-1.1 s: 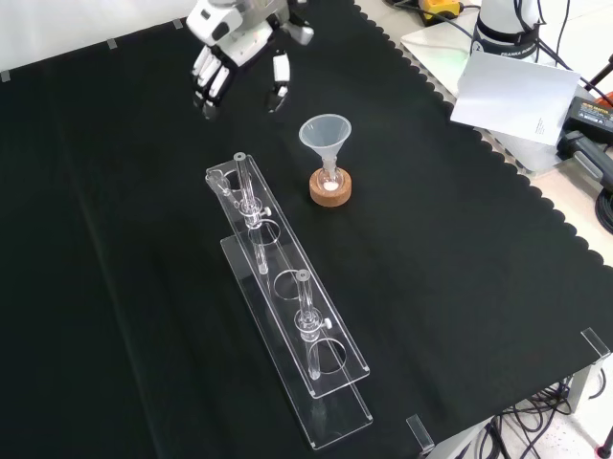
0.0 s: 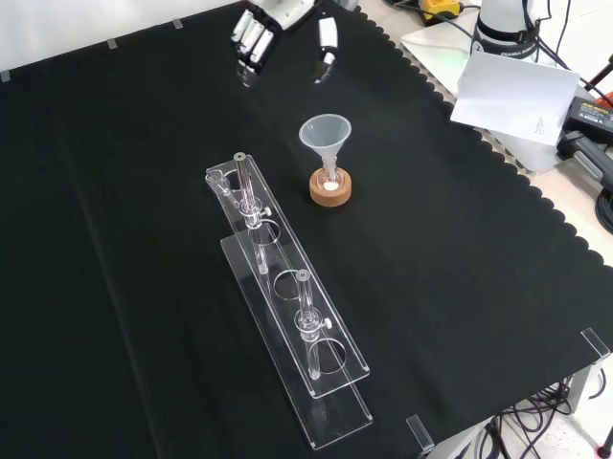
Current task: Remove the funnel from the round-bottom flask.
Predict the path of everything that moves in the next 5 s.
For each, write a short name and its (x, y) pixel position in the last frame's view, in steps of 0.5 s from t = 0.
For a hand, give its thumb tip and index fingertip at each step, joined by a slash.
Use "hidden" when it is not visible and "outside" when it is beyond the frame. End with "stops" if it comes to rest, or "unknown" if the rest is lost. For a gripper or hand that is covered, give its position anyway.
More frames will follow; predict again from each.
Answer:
white five-fingered robot hand: (318, 81)/(249, 84) (356, 94)/(276, 102) (370, 107)/(288, 120) (376, 118)/(296, 136) (377, 121)/(300, 142) (373, 116)/(297, 135) (370, 117)/(295, 137) (373, 123)/(299, 147) (371, 123)/(297, 147) stops

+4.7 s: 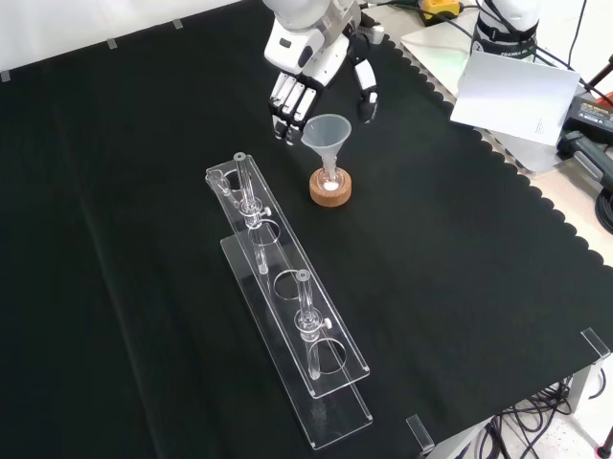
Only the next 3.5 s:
translucent plastic funnel: (326, 141) (326, 141) (326, 141) (326, 141) (327, 139) (330, 136) (330, 124) (334, 106)
white five-fingered robot hand: (367, 120)/(292, 142) (368, 121)/(294, 144) (361, 119)/(287, 140) (364, 129)/(294, 153) (365, 136)/(300, 159) (363, 138)/(306, 154) (363, 129)/(307, 141) (367, 112)/(309, 123)

